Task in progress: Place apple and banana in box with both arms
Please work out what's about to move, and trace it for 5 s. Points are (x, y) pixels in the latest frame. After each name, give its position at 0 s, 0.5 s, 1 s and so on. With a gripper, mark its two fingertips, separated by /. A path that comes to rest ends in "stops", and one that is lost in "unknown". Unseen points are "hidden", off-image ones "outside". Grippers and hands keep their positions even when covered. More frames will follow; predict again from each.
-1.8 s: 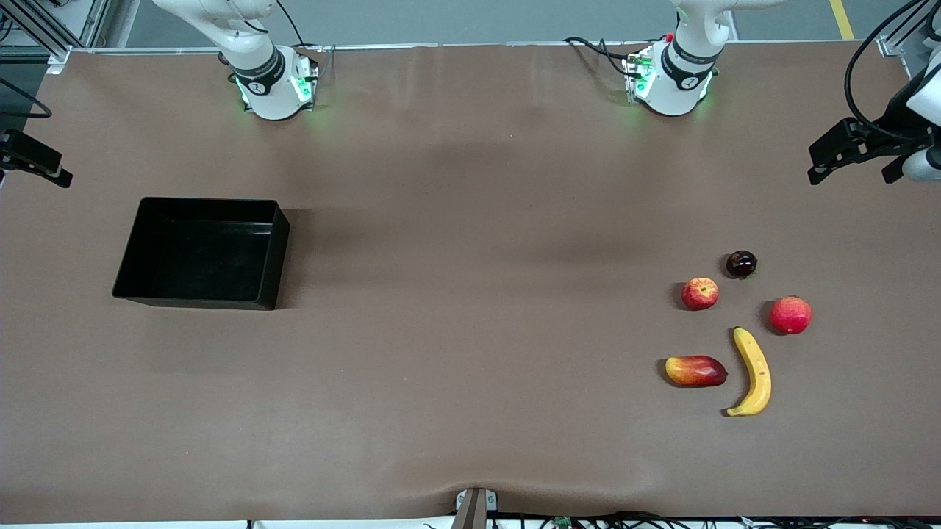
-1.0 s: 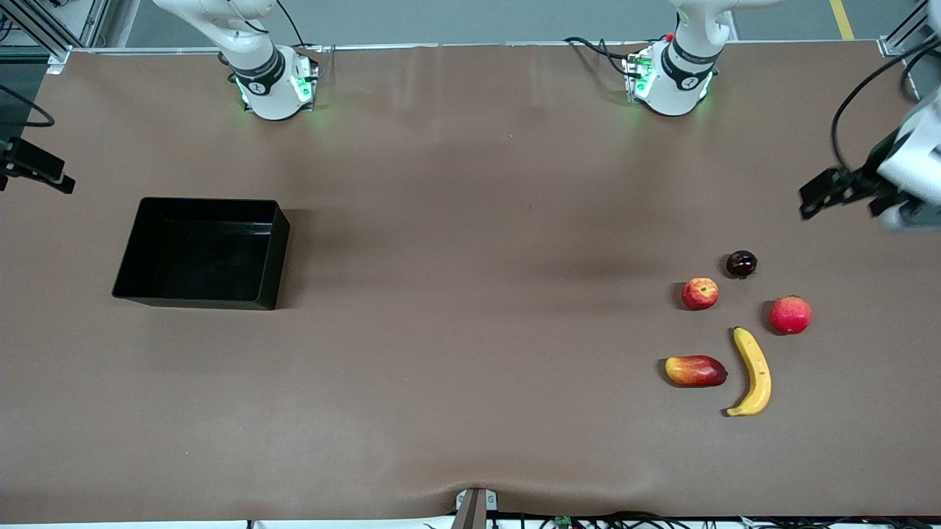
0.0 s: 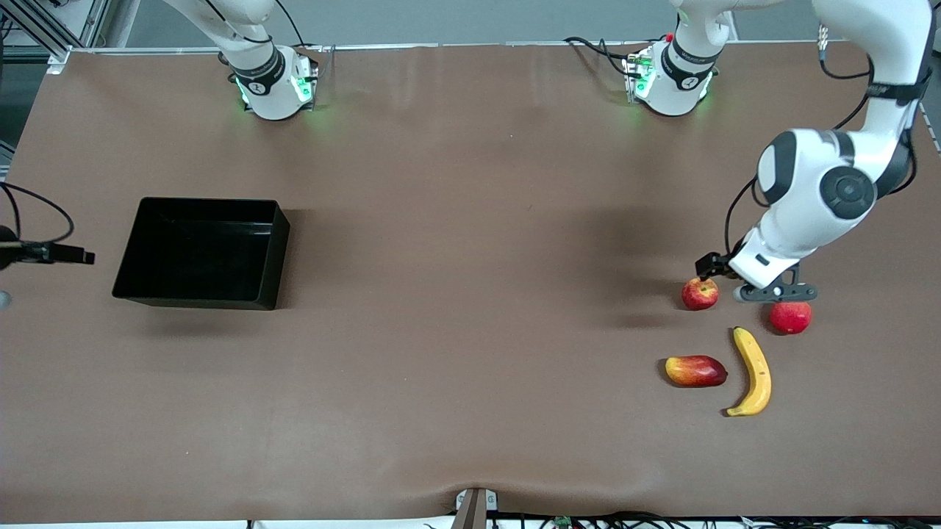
black box: (201, 253) (201, 253) (200, 251) (198, 250) (204, 246) (243, 237) (335, 241) (423, 244) (482, 241) (534, 240) (534, 240)
red-yellow apple: (700, 294) (700, 294) (704, 292) (709, 290) (716, 284) (732, 264) (735, 253) (733, 243) (711, 239) (687, 235) (656, 235)
robot's left gripper: (703, 279)/(746, 278) (685, 291)/(725, 291) (679, 293)/(714, 293) (683, 295)/(711, 294) (704, 281)/(736, 280) (716, 262)/(750, 262) (729, 241)/(767, 242) (716, 238)/(753, 238) (692, 235)/(729, 234) (673, 232)/(709, 231) (652, 231)/(688, 229)
robot's right gripper: (46, 257)/(90, 259) (103, 261)/(141, 260) (121, 253)/(143, 252) (130, 253)/(132, 253) (117, 253)/(119, 253) (158, 252)/(160, 251) (239, 253)/(241, 253) (350, 244)/(352, 244) (432, 232)/(434, 232) (459, 239)/(469, 240) (405, 247)/(447, 250)

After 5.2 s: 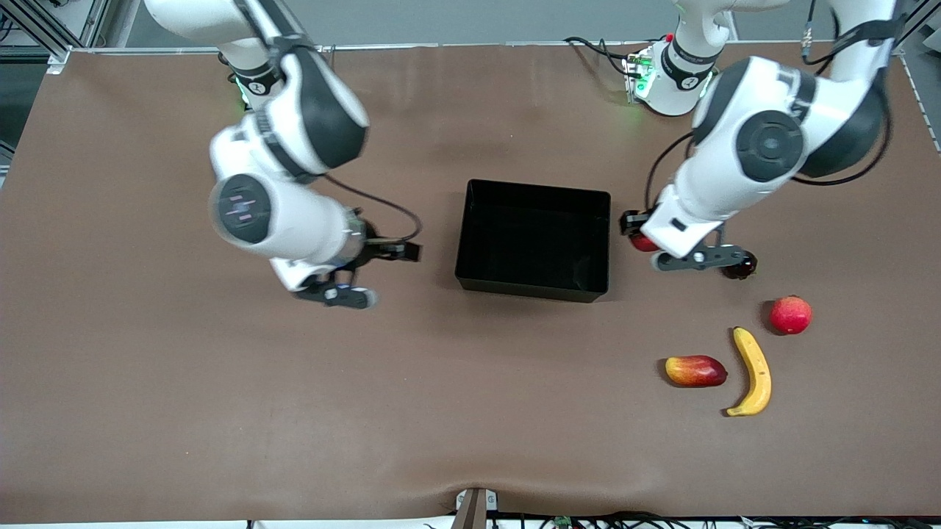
red-yellow apple: (645, 235) hidden hidden hidden hidden (563, 225) stops
robot's left gripper: (632, 233)/(668, 230) (557, 232)/(589, 226) (553, 230)/(581, 223) (552, 228)/(579, 221) (547, 233)/(578, 225) (586, 244)/(628, 230) (699, 286)/(742, 276) (728, 338)/(770, 332) (744, 356)/(781, 353) (755, 365)/(779, 364) (765, 370)/(780, 369)
robot's right gripper: (369, 250)/(415, 256) (262, 248)/(310, 257) (141, 219)/(199, 227) (36, 170)/(98, 175) (32, 157)/(93, 162) stops

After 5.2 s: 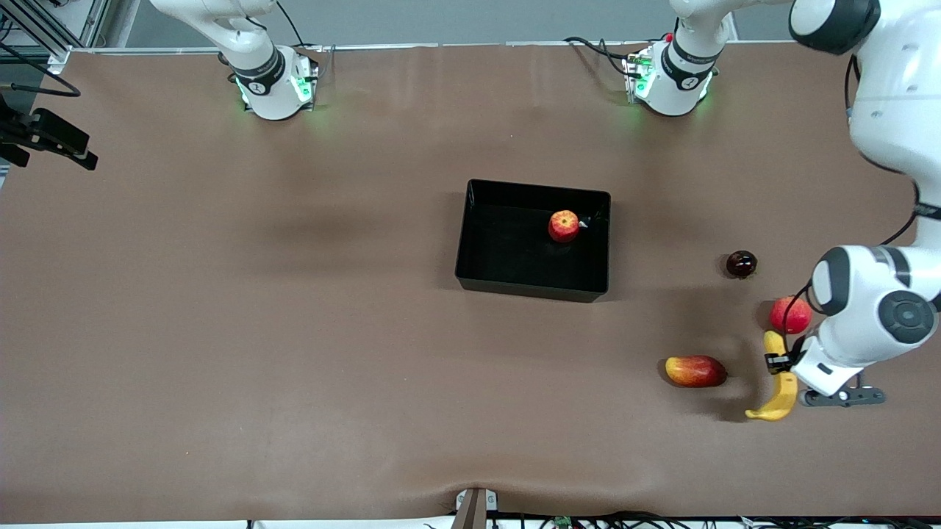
yellow banana: (776, 379) (763, 337) (632, 282) (537, 240) (510, 233) (509, 237) stops
robot's left gripper: (775, 370)/(792, 369) (758, 327)/(776, 324) (626, 271)/(642, 266) (522, 219)/(536, 212) (501, 221)/(513, 213) (502, 226)/(514, 219) (498, 238)/(520, 223) (522, 264)/(558, 239) (612, 274)/(656, 248) (697, 254)/(751, 237) (731, 234)/(793, 223)

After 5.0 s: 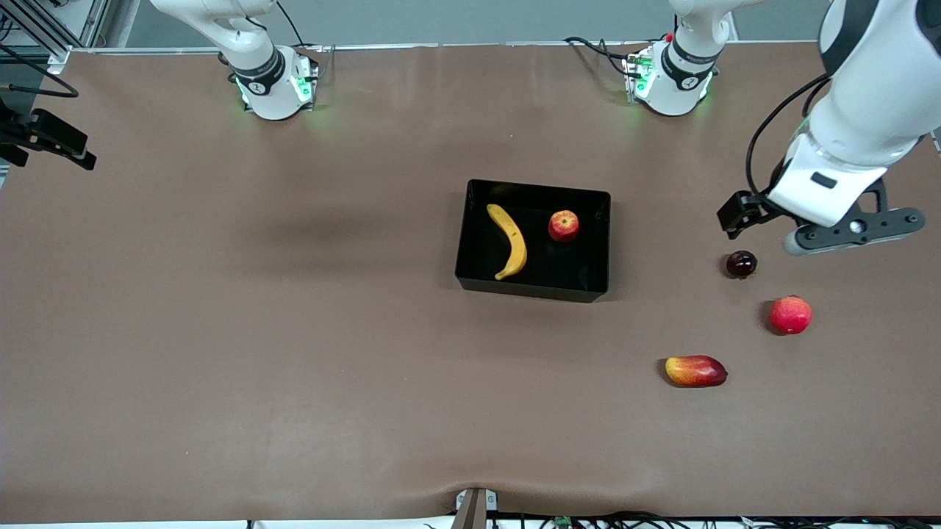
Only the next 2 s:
robot's left gripper: (732, 234)/(794, 222) (736, 209)/(800, 198) (747, 178)/(814, 167) (782, 174)/(848, 170) (780, 171)/(844, 168)

